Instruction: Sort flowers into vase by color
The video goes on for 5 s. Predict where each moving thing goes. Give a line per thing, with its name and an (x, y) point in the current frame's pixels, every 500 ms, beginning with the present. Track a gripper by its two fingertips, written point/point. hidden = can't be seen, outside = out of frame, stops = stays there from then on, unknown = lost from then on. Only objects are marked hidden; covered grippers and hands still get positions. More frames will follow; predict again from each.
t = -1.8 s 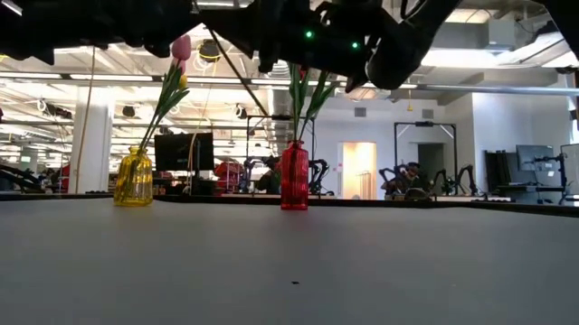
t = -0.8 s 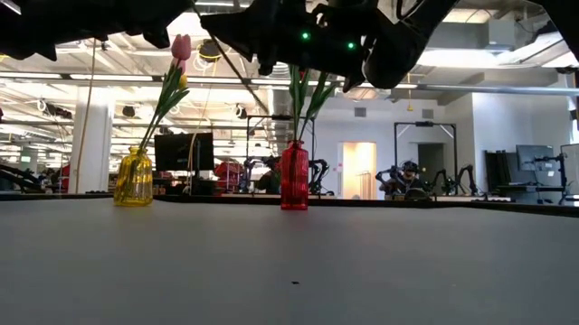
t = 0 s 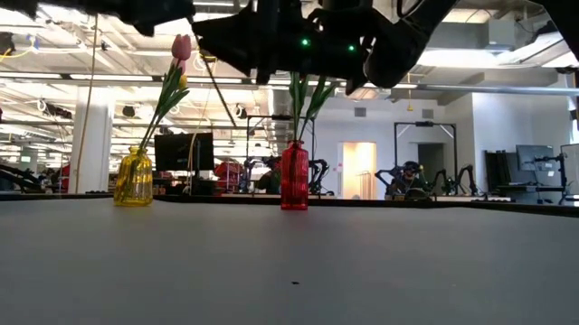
yellow tulip: (198, 38) (162, 30) (153, 35) (134, 40) (143, 53) (152, 65) (157, 83) (154, 109) (154, 119) (159, 124) (160, 126)
robot's left gripper: (196, 12)/(196, 12) (168, 11)/(168, 11) (159, 18)/(159, 18) (145, 20)/(145, 20) (149, 38)/(149, 38) (155, 52)/(155, 52) (159, 70)/(159, 70) (157, 100)/(157, 100) (152, 103)/(155, 102) (132, 91)/(139, 87) (132, 78)/(130, 62)
robot's right gripper: (199, 26)/(205, 43) (196, 70)/(202, 83) (198, 82)/(204, 95) (198, 82)/(204, 95) (198, 82)/(204, 95) (197, 82)/(204, 94) (197, 82)/(203, 94) (197, 82)/(203, 94) (197, 82)/(204, 95) (198, 87)/(204, 99) (214, 74)/(219, 90)

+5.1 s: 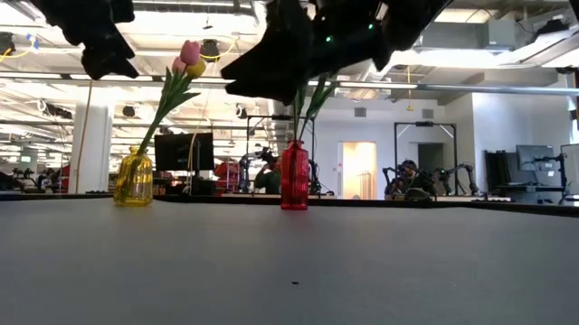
robot's left gripper: (136, 76)/(133, 59) (170, 66)/(157, 45) (184, 66)/(169, 51) (180, 92)/(168, 81) (175, 106)/(165, 98) (165, 113)/(156, 107) (159, 102)/(151, 96) (159, 102)/(151, 96) (158, 98)/(150, 91) (164, 113)/(161, 106) (161, 122)/(158, 116)
robot's right gripper: (223, 73)/(227, 90) (252, 59)/(254, 78) (284, 78)/(285, 93) (331, 104)/(333, 118) (353, 111)/(354, 123) (376, 109)/(377, 123) (403, 113)/(405, 127) (414, 133)/(417, 145) (420, 148)/(423, 157) (432, 173)/(435, 180) (432, 173)/(435, 180)

